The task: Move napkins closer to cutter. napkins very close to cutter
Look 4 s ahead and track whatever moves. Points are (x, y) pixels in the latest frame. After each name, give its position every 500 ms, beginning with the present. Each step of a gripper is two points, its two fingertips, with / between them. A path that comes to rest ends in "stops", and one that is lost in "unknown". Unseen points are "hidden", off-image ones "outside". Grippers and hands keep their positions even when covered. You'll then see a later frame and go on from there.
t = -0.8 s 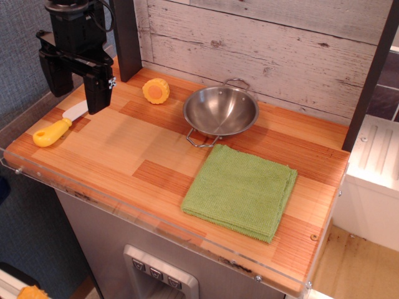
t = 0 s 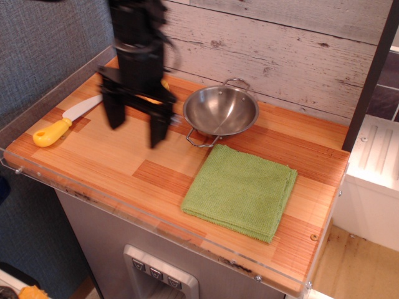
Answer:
green folded cloth napkin: (241, 192) (241, 192) (241, 192) (243, 189) (211, 178) (170, 165) (129, 153) (118, 154) (114, 159)
black robot gripper: (115, 128)/(155, 147) (185, 164)/(232, 182) (195, 181)/(243, 200) (197, 185)/(240, 203) (166, 176)/(208, 191) (127, 166)/(167, 177) (88, 155)/(127, 164) (77, 151)/(113, 163) (71, 120)/(107, 136)

